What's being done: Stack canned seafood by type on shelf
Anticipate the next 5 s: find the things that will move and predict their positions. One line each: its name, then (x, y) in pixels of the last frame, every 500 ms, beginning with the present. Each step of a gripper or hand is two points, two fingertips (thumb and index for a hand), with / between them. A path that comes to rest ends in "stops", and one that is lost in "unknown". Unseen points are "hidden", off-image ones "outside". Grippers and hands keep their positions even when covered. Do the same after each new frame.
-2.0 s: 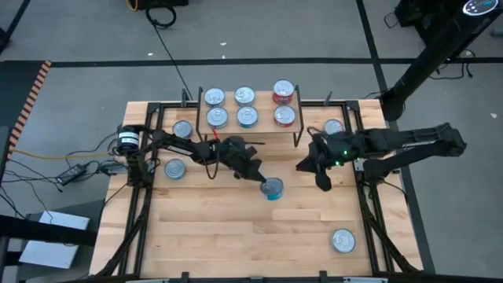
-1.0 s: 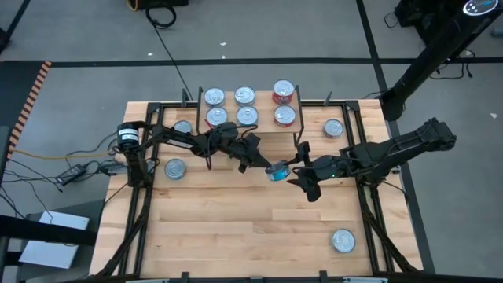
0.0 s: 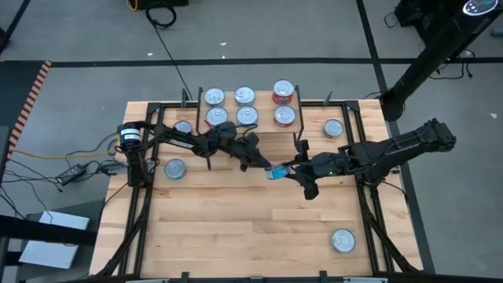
teal seafood can: (277, 172) (279, 155) (279, 151) (269, 133) (255, 109) (249, 98) (247, 97) stops
robot's left gripper: (271, 167)/(271, 166) (272, 136)/(270, 135) (259, 116)/(257, 120) (239, 117)/(240, 121) (231, 122)/(231, 123) stops
robot's right gripper: (284, 175)/(283, 166) (288, 163)/(287, 154) (287, 155)/(287, 146) (276, 139)/(277, 130) (258, 109)/(258, 100) (249, 99)/(248, 91) (248, 101)/(248, 89) (245, 106)/(246, 91) (245, 101)/(247, 87) (257, 108)/(257, 107) (251, 103)/(251, 103)

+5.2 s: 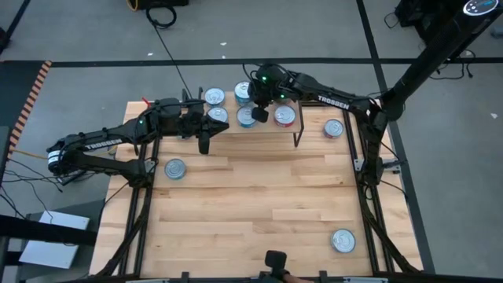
human hand: (283, 281)/(284, 275) (283, 279)/(281, 270) (283, 278)/(280, 269) (282, 276)/(279, 267) (279, 277)/(275, 267) (281, 274)/(276, 264) (289, 273)/(285, 262) (295, 273)/(290, 262) (297, 275)/(293, 264) (299, 277)/(296, 267) outside
robot's right gripper: (251, 101)/(251, 101) (247, 92)/(247, 91) (249, 95)/(249, 94) (252, 92)/(252, 91) (243, 97)/(243, 96) (242, 91)/(242, 91) (253, 82)/(253, 82) (253, 89)/(253, 89) (251, 91)/(252, 91) (255, 84)/(255, 83) (237, 121)/(237, 121)

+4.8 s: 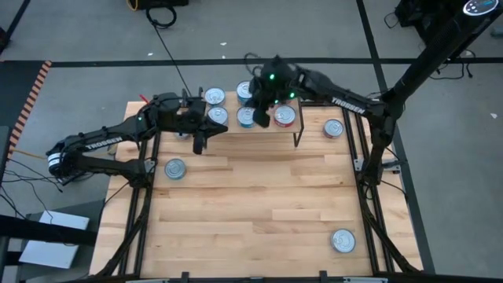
robot's left gripper: (228, 129)/(228, 129) (223, 136)/(223, 136) (222, 136)/(222, 136) (222, 137)/(222, 137) (223, 132)/(223, 132) (210, 125)/(210, 125) (178, 144)/(178, 144) (180, 137)/(180, 137) (181, 135)/(181, 135) (187, 135)/(187, 135) (189, 146)/(189, 146)
robot's right gripper: (246, 106)/(246, 106) (234, 146)/(234, 146) (237, 175)/(237, 175) (267, 182)/(267, 182) (300, 183)/(300, 183) (322, 184)/(322, 184) (318, 176)/(318, 176) (313, 171)/(313, 171) stops

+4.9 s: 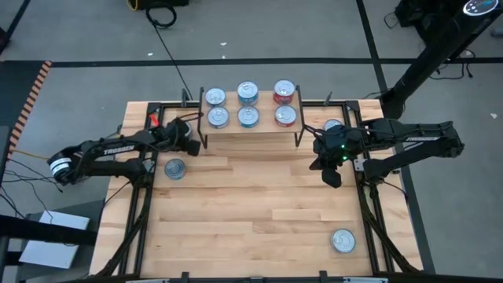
blue seafood can: (182, 130) (182, 130) (184, 134) (185, 145) (185, 145) (192, 154) (202, 167) (207, 169) (213, 172) (218, 174) (221, 175)
robot's left gripper: (190, 144)/(190, 144) (179, 129)/(179, 129) (182, 140)/(182, 140) (184, 150)/(184, 150) (183, 146)/(183, 146) (192, 159)/(192, 159) (204, 173)/(204, 173) (215, 176)/(215, 176) (193, 166)/(193, 166) (214, 171)/(214, 171) (220, 160)/(220, 160)
robot's right gripper: (310, 170)/(310, 169) (310, 169)/(310, 169) (310, 168)/(310, 168) (309, 168)/(309, 167) (307, 167)/(307, 167) (307, 167)/(307, 167) (307, 167)/(307, 167) (308, 168)/(307, 168) (306, 165)/(306, 165) (299, 167)/(299, 166) (292, 176)/(292, 176)

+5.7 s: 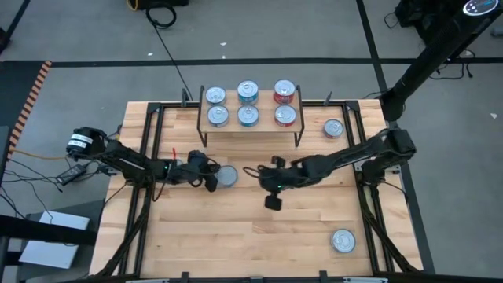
blue seafood can: (226, 176) (228, 178) (233, 181) (235, 185) (237, 186) (237, 185) (237, 184) (241, 182) (243, 179) hidden (241, 183)
robot's left gripper: (221, 167)/(221, 167) (221, 163)/(221, 163) (229, 171)/(229, 171) (230, 172)/(230, 172) (232, 172)/(232, 172) (232, 172)/(232, 172) (234, 174)/(234, 174) (237, 181)/(237, 181) (237, 184)/(237, 184) (236, 194)/(236, 194) (240, 195)/(241, 197)
robot's right gripper: (262, 186)/(262, 186) (239, 188)/(239, 188) (236, 188)/(236, 188) (239, 196)/(239, 196) (241, 196)/(241, 196) (242, 202)/(242, 202) (236, 192)/(236, 192) (237, 178)/(237, 178) (237, 177)/(237, 176) (235, 172)/(235, 171) (233, 171)/(233, 171)

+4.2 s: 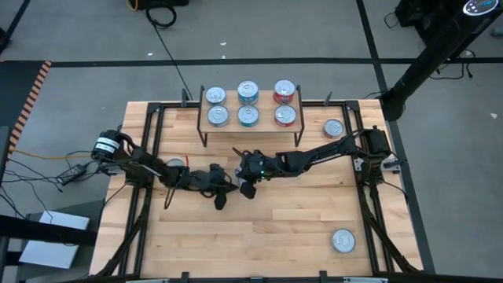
blue seafood can: (244, 178) hidden (241, 183) (243, 189) (241, 190) (240, 191) (241, 190) (242, 189) (242, 188) hidden (224, 137)
robot's left gripper: (238, 188)/(238, 188) (237, 195)/(237, 195) (239, 198)/(240, 200) (235, 199)/(237, 202) (235, 205)/(237, 208) (231, 193)/(237, 205) (232, 182)/(242, 195) (236, 179)/(245, 192) (239, 182)/(247, 193) (242, 182)/(245, 189) (226, 151)/(230, 158)
robot's right gripper: (237, 176)/(237, 175) (232, 169)/(232, 169) (247, 174)/(247, 174) (247, 197)/(247, 197) (240, 199)/(240, 199) (240, 199)/(240, 199) (241, 201)/(241, 201) (247, 199)/(247, 198) (248, 199)/(248, 199) (248, 199)/(248, 198) (256, 190)/(256, 190)

